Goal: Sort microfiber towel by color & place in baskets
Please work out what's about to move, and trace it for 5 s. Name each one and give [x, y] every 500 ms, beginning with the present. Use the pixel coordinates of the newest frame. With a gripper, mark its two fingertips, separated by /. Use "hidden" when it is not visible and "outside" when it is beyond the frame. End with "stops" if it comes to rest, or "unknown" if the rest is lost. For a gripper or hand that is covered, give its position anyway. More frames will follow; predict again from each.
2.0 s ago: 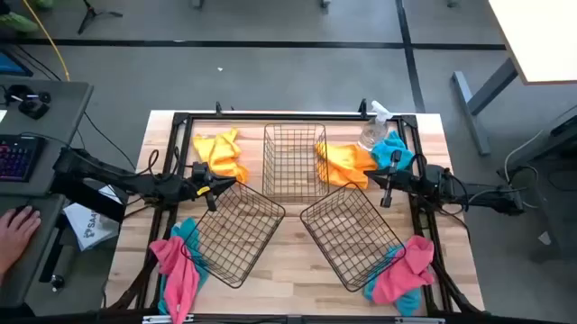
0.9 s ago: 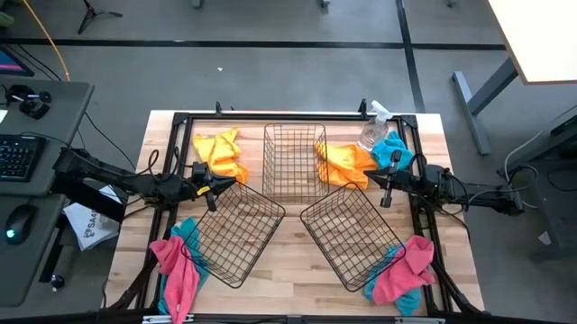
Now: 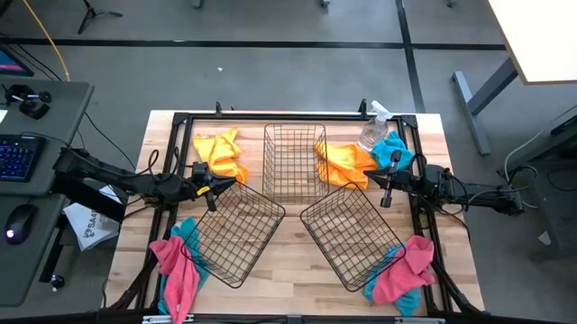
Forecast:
yellow-orange towel: [221, 156] [221, 156] [221, 156] [221, 156] [221, 156] [221, 156] [221, 156] [222, 156] [221, 146] [219, 129] [232, 120]
robot's left gripper: [236, 180]/[236, 180] [236, 180]/[236, 180] [236, 180]/[236, 180] [236, 180]/[236, 180] [236, 180]/[236, 180] [228, 151]/[228, 152] [216, 140]/[222, 142] [206, 155]/[216, 158] [208, 161]/[218, 164] [213, 154]/[214, 154] [211, 79]/[211, 79]

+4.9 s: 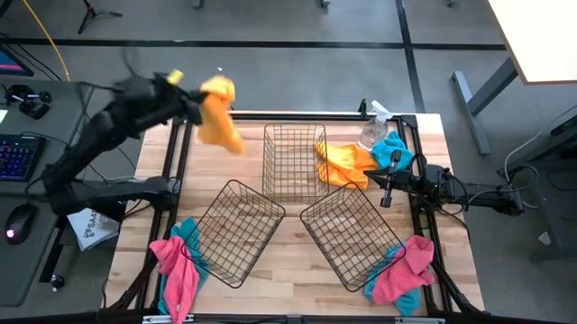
yellow-orange towel: [218, 115] [288, 137] [340, 214] [363, 214] [350, 223] [341, 228] stops
robot's left gripper: [210, 90]/[210, 90] [290, 124]/[290, 124] [335, 183]/[335, 183] [350, 217]/[350, 217] [353, 216]/[353, 217] [337, 212]/[336, 224] [292, 191]/[293, 203] [268, 175]/[270, 184] [245, 165]/[243, 178] [230, 152]/[228, 164] [236, 142]/[239, 153]
robot's right gripper: [363, 172]/[363, 172] [363, 172]/[363, 172] [363, 172]/[363, 172] [363, 172]/[363, 172] [363, 172]/[363, 172] [363, 172]/[363, 172] [363, 172]/[363, 172] [363, 170]/[363, 170] [369, 190]/[369, 190] [407, 155]/[407, 155] [394, 119]/[394, 119]

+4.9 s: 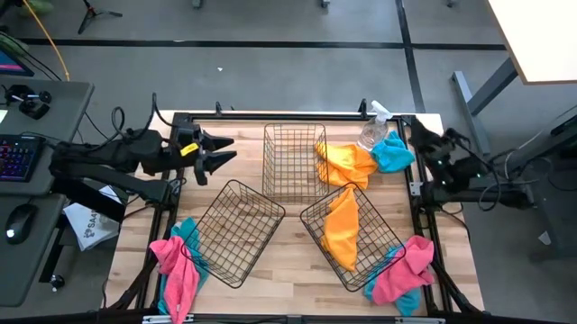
orange towel: [344, 165] [344, 165] [344, 165] [344, 165] [342, 167] [338, 147] [344, 184] [350, 228] [353, 243] [353, 251] [352, 252]
robot's left gripper: [234, 141]/[237, 152] [238, 151]/[239, 162] [236, 157]/[237, 169] [235, 156]/[237, 167] [235, 156]/[237, 167] [235, 152]/[238, 163] [230, 135]/[236, 147] [229, 130]/[236, 142] stops
robot's right gripper: [408, 118]/[408, 118] [337, 131]/[337, 131] [357, 168]/[368, 166] [355, 167]/[365, 170] [352, 174]/[359, 175] [350, 138]/[350, 138] [354, 195]/[354, 195] [357, 253]/[358, 252] [366, 260]/[373, 250] [368, 180]/[383, 173] [370, 168]/[384, 163]

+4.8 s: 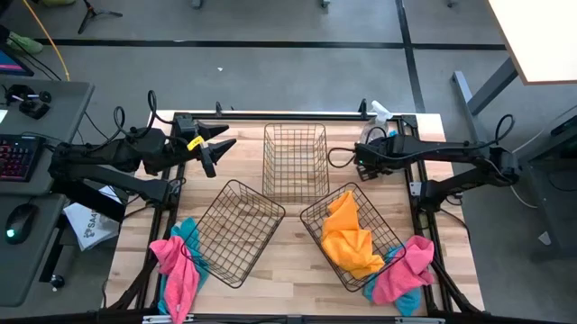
teal towel: [391, 153] [391, 153] [372, 146] [332, 130] [293, 162] [291, 173] stops
robot's left gripper: [229, 127]/[236, 138] [227, 124]/[235, 136] [225, 117]/[231, 127] [206, 100]/[211, 112] [202, 102]/[206, 115] [211, 122]/[213, 136] [230, 141]/[230, 154] [260, 170]/[259, 182] [264, 166]/[263, 179] [259, 163]/[258, 178] [258, 161]/[257, 177]
robot's right gripper: [373, 170]/[387, 165] [369, 163]/[383, 159] [373, 163]/[374, 162] [337, 120]/[337, 120] [293, 158]/[293, 158] [292, 174]/[300, 166] [300, 164]/[311, 154] [345, 254]/[345, 236] outside outside [400, 309]/[419, 299]

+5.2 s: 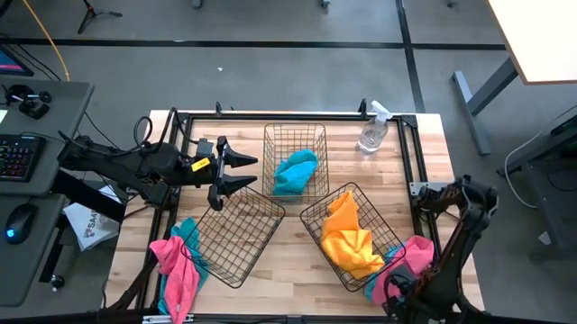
blue towel: [393, 282] [393, 282] [391, 297] [391, 304] [341, 231] [299, 165] [287, 159] [291, 164] stops
robot's left gripper: [258, 161]/[257, 177] [256, 155]/[257, 170] [256, 153]/[257, 168] [256, 154]/[258, 169] [257, 156]/[258, 170] [239, 187]/[225, 202] [227, 211]/[211, 228] [232, 221]/[218, 238] [230, 210]/[230, 225] [192, 199]/[202, 206] [179, 205]/[190, 212]
robot's right gripper: [399, 306]/[418, 296] [403, 301]/[414, 294] [422, 307]/[423, 307] [423, 303]/[423, 303] [357, 234]/[357, 234] [312, 149]/[312, 149] [291, 155]/[291, 155] [288, 157]/[299, 147] [323, 162]/[334, 146] [338, 169]/[349, 154] [333, 174]/[343, 161]

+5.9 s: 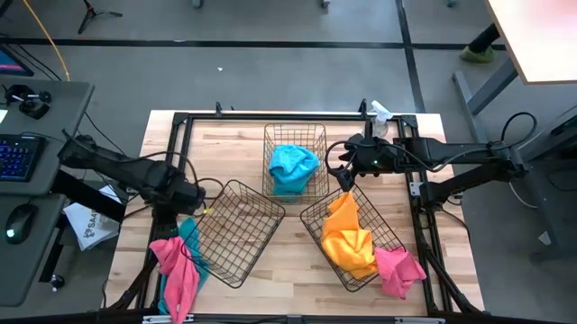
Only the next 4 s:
pink towel: [177, 274] [177, 274] [177, 274] [177, 275] [178, 276] [179, 277] [179, 278] [175, 274] [194, 225]
robot's left gripper: [164, 230]/[165, 236] [153, 237]/[155, 246] [157, 242]/[161, 254] [159, 250]/[161, 256] [160, 243]/[160, 243] [161, 244]/[165, 255] [158, 246]/[162, 257] [152, 258]/[152, 258] [163, 192]/[163, 192]

